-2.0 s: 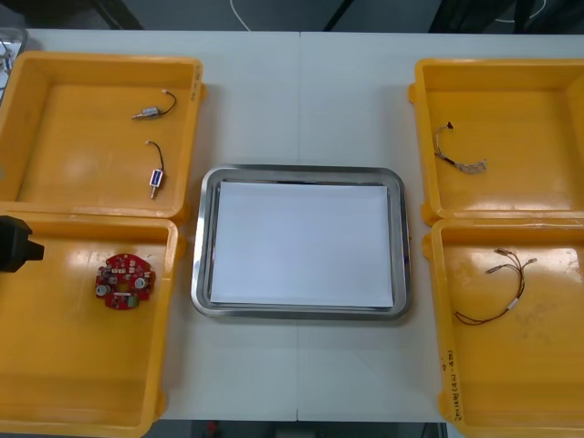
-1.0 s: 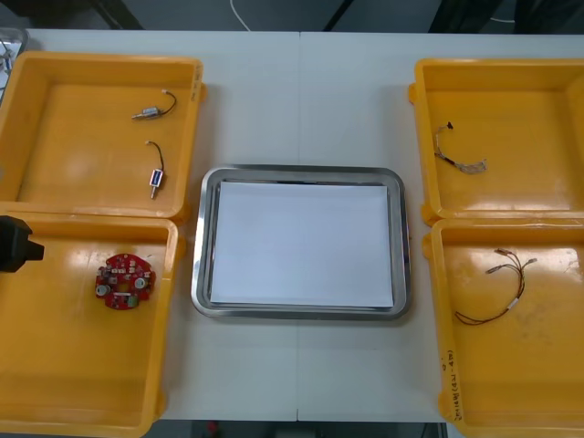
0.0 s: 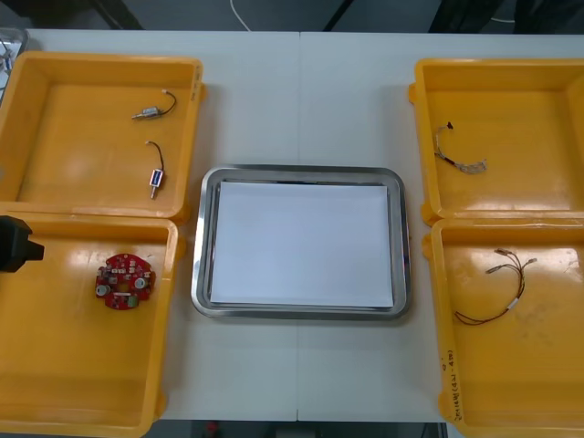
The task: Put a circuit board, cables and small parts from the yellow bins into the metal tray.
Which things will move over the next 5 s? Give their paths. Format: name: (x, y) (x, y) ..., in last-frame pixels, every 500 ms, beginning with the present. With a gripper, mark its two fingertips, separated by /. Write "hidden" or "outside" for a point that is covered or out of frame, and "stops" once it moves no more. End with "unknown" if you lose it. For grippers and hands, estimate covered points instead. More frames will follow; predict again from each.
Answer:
robot's left gripper: (39, 255)/(8, 257) (39, 255)/(8, 257) (39, 255)/(8, 257) (39, 255)/(8, 257) (39, 255)/(8, 257) (42, 259)/(11, 260) (45, 277)/(14, 277) (78, 275)/(50, 276) (104, 272)/(77, 272) (109, 279)/(83, 279) (111, 283)/(85, 283)
robot's right gripper: outside outside outside outside outside outside (581, 270)/outside (550, 282)/outside (531, 293)/(567, 307) (528, 300)/(561, 317) (516, 290)/(547, 307)

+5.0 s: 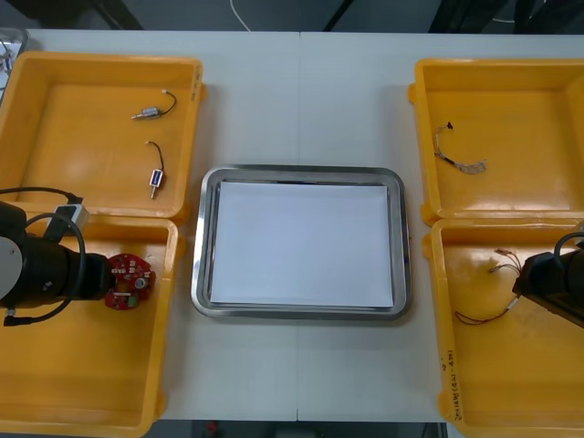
red circuit board: (125, 281) (124, 280) (123, 278) (117, 275) (101, 270) (146, 246) (202, 258) (235, 267) (241, 269) stops
red, black and yellow wire harness: (501, 287) (501, 287) (501, 287) (500, 287) (498, 287) (505, 288) (528, 282) (557, 245) (567, 241) (548, 218) (526, 221)
robot's left gripper: (111, 283)/(85, 283) (116, 289)/(91, 289) (108, 287)/(101, 287) (98, 291)/(91, 290) (85, 278)/(76, 277) (136, 246)/(128, 246) (190, 267)/(181, 265) (225, 272)/(217, 270) (236, 274)/(219, 271) (245, 267)/(217, 272) (236, 248)/(207, 255)
robot's right gripper: (516, 290)/(547, 307) (502, 291)/(529, 309) (494, 297)/(520, 315) (490, 298)/(515, 317) (499, 304)/(506, 310) (505, 309)/(506, 310) (546, 285)/(546, 286) (582, 252)/outside outside (580, 209)/(581, 209) (554, 209)/(554, 209)

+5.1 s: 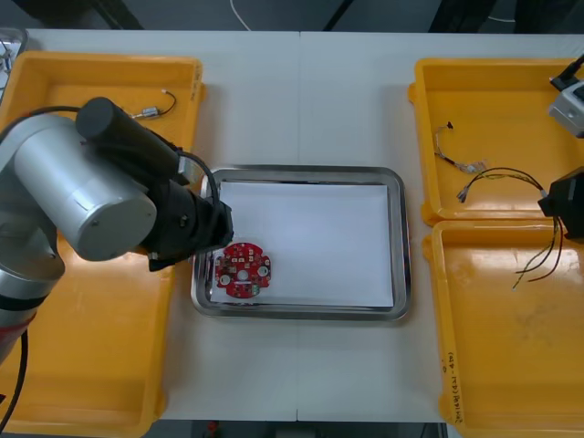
red, black and yellow wire harness: (522, 222) (468, 224) (408, 212) (376, 235) (371, 252) (361, 265) (348, 260) (344, 261) stops
robot's left gripper: (229, 240)/(200, 248) (170, 206)/(140, 210) (140, 178)/(111, 184) (135, 142)/(108, 149) (133, 107)/(107, 106) (152, 101)/(127, 98) (154, 103)/(131, 95) (161, 108)/(139, 98) (170, 114)/(148, 104) (169, 115)/(147, 105) (160, 111)/(138, 102)
robot's right gripper: (544, 207)/(544, 207) (486, 204)/(487, 203) (422, 195)/(423, 195) (385, 220)/(385, 219) (373, 230)/(373, 229) (367, 246)/(367, 246) (349, 245)/(349, 244) (339, 253)/(340, 248) (343, 264)/(346, 235) (353, 260)/(356, 229) (348, 215)/(357, 181)

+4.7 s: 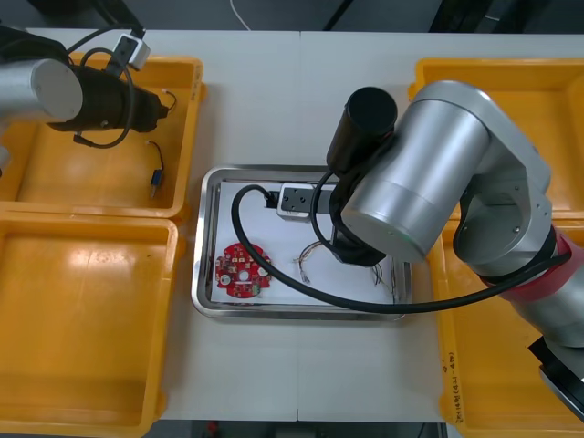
silver solenoid with black lead: (154, 109) (154, 109) (154, 109) (153, 109) (151, 112) hidden hidden (106, 120) (120, 132) hidden hidden
robot's left gripper: (168, 113)/(146, 103) (158, 108)/(136, 99) (164, 110)/(142, 102) (166, 115)/(144, 104) (164, 111)/(159, 109) (163, 120)/(157, 118) (117, 120)/(111, 117) (120, 117)/(114, 115) (135, 127)/(127, 124) (171, 145)/(163, 145) (212, 178)/(204, 177)
robot's right gripper: (346, 243)/(351, 210) (367, 192)/(379, 160) (418, 157)/(435, 126) (466, 132)/(488, 104) (516, 121)/(544, 97) (543, 116)/(575, 94) (537, 135)/(566, 117) (533, 145)/(560, 132) (523, 143)/(548, 131) (500, 131)/(524, 118) (490, 135)/(507, 117)

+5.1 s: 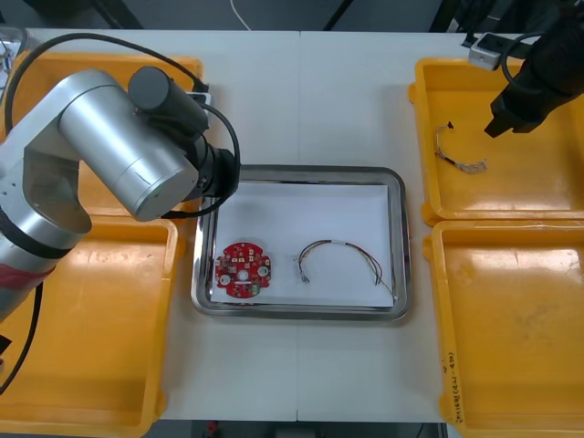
gray twisted cable: (455, 154) (455, 154) (455, 154) (455, 154) (455, 154) (455, 154) (456, 155) (456, 156) (456, 157) (464, 163) (494, 163)
robot's left gripper: (217, 180)/(209, 179) (230, 187)/(222, 187) (242, 192)/(214, 191) (237, 189)/(209, 189) (215, 161)/(184, 166) (158, 149)/(127, 144) (146, 146)/(117, 144) (148, 155)/(122, 149) (158, 167)/(133, 162) (165, 177)/(141, 172) (168, 182)/(144, 176)
robot's right gripper: (488, 135)/(504, 115) (478, 138)/(493, 116) (466, 156)/(479, 135) (459, 164)/(472, 144) (451, 173)/(465, 154) (450, 178)/(465, 160) (446, 179)/(461, 161) (449, 174)/(457, 164) (453, 168)/(453, 168) (463, 177)/(463, 177) (500, 174)/(501, 174)

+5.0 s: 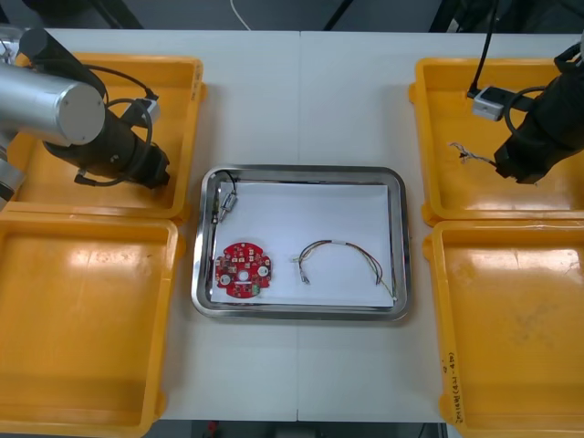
blue and silver solenoid with black lead: (156, 174) (157, 174) (157, 173) (155, 169) (145, 158) (132, 147) (121, 139) (113, 133) (110, 130) (115, 128) (120, 126)
gray twisted cable: (494, 163) (500, 136) (506, 109) (488, 102) (431, 129) (381, 166) (358, 195) (346, 202) (338, 208) (336, 211) (334, 215)
robot's left gripper: (168, 182)/(144, 176) (170, 182)/(147, 176) (162, 181)/(156, 179) (163, 181)/(155, 179) (153, 164)/(145, 162) (141, 151)/(133, 150) (130, 144)/(121, 141) (119, 138)/(109, 134) (117, 134)/(107, 132) (119, 134)/(108, 131) (126, 131)/(116, 129)
robot's right gripper: (500, 174)/(501, 174) (535, 142)/(536, 142) (535, 119)/(536, 119) (508, 110)/(508, 110) (455, 142)/(455, 141) (388, 163)/(388, 163) (381, 206)/(381, 205) (362, 204)/(362, 204) (350, 211)/(350, 209) (352, 226)/(353, 200) (368, 227)/(369, 199)

